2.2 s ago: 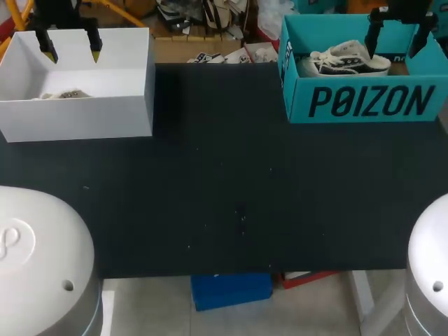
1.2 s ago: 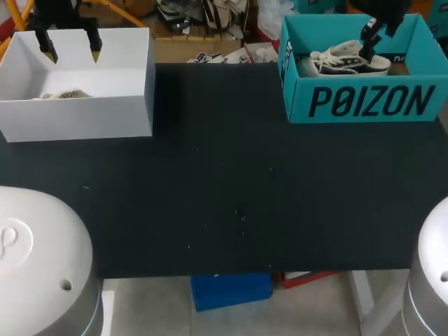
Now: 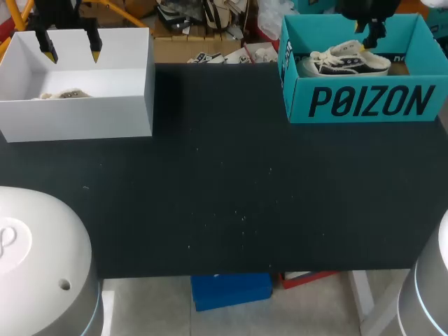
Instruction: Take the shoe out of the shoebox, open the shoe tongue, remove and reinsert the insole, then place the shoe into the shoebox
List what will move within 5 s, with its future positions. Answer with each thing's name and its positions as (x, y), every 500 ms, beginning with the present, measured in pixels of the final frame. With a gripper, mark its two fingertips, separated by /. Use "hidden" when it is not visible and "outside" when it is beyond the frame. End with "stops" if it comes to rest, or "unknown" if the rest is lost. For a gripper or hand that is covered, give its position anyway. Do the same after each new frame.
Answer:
black and white canvas shoe: (345, 66) (345, 66) (345, 66) (345, 66) (346, 65) (349, 59) (354, 50) (358, 34) (340, 24) (291, 36) (239, 80)
robot's right gripper: (362, 51)/(358, 34) (357, 51)/(354, 39) (352, 62)/(350, 53) (348, 75)/(347, 67) (347, 77)/(346, 74) (348, 67)/(348, 67) (357, 54)/(357, 53) (364, 35)/(364, 34) (351, 23)/(351, 22) (290, 41)/(290, 41) (239, 86)/(239, 86)

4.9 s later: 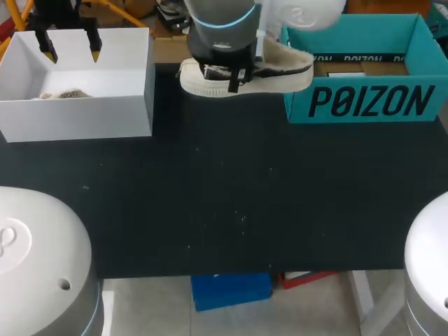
black and white canvas shoe: (246, 70) (218, 114) (212, 146) (214, 155) (210, 165) (206, 171) stops
robot's right gripper: (248, 77)/(248, 76) (213, 124)/(213, 124) (212, 153)/(212, 153) (217, 161)/(217, 160) (213, 172)/(213, 172) (205, 183)/(207, 176) (210, 172)/(213, 144) (226, 163)/(228, 131) (237, 164)/(239, 132) (238, 164)/(239, 132) (235, 165)/(235, 132)

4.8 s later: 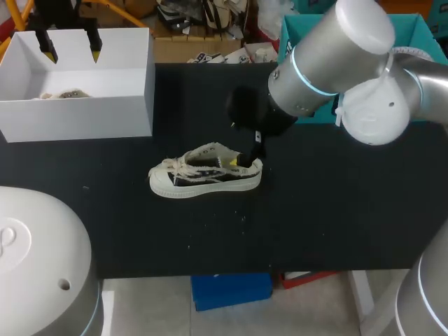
robot's left gripper: (57, 60)/(93, 60) (57, 60)/(93, 60) (57, 60)/(93, 60) (57, 60)/(93, 60) (57, 60)/(93, 60) (57, 60)/(93, 60) (57, 60)/(93, 60) (59, 59)/(96, 60) (93, 91)/(133, 95) (94, 100)/(134, 106) (137, 116)/(175, 124)
robot's right gripper: (232, 164)/(234, 131) (241, 167)/(242, 136) (249, 172)/(251, 142) (254, 176)/(254, 148) (250, 179)/(249, 152) (243, 184)/(242, 158) (240, 188)/(239, 162) stops

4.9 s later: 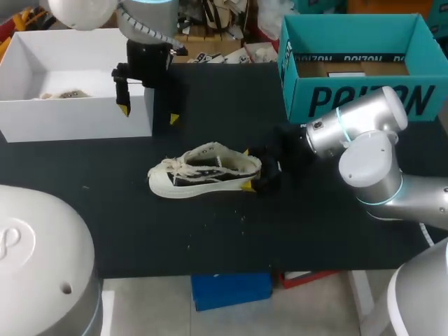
robot's left gripper: (128, 112)/(167, 120) (163, 129)/(200, 139) (182, 147)/(216, 159) (189, 156)/(221, 167) (190, 160)/(210, 168) (201, 164)/(202, 164) (198, 151)/(198, 152) (181, 145)/(182, 146) (169, 156)/(170, 156) (158, 161)/(168, 163) (151, 137)/(184, 149)

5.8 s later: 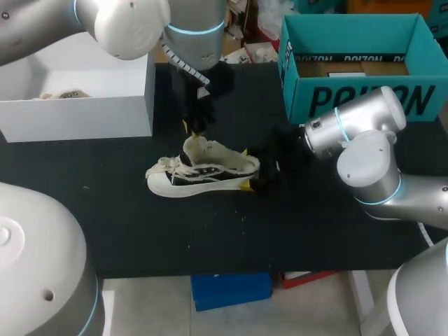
robot's left gripper: (193, 131)/(197, 137) (196, 135)/(196, 135) (201, 129)/(201, 129) (211, 143)/(211, 143) (216, 152)/(216, 152) (217, 153)/(217, 153) (216, 160)/(216, 160) (217, 171)/(217, 171) (217, 181)/(217, 181) (218, 182)/(218, 182) (217, 186)/(217, 186)

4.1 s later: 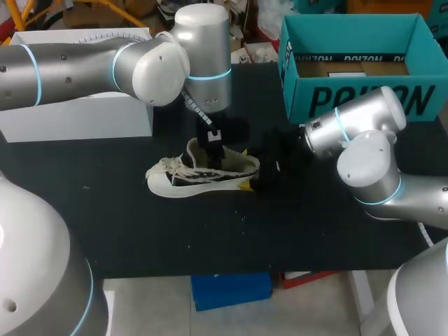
robot's left gripper: (217, 182)/(217, 182) (218, 183)/(218, 183) (217, 186)/(217, 186) (217, 183)/(220, 190) (214, 182)/(217, 188) (212, 180)/(216, 189) (212, 178)/(216, 188) (209, 178)/(212, 186) (210, 184)/(211, 186) stops

